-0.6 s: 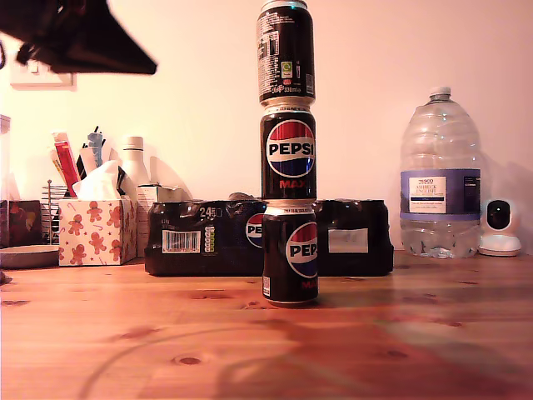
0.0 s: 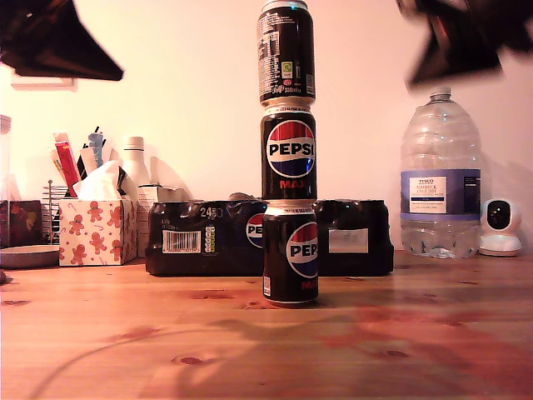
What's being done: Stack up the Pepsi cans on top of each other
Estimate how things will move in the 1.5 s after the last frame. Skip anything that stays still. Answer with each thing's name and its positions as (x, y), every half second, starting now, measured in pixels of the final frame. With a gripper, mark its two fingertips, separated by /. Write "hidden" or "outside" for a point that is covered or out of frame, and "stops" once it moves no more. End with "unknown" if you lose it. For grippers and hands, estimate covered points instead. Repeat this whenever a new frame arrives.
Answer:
left gripper: (121, 78)/(122, 72) (63, 113)/(65, 107) (30, 116)/(32, 107) outside
right gripper: (410, 88)/(407, 82) (450, 118)/(448, 113) (478, 108)/(476, 103) outside

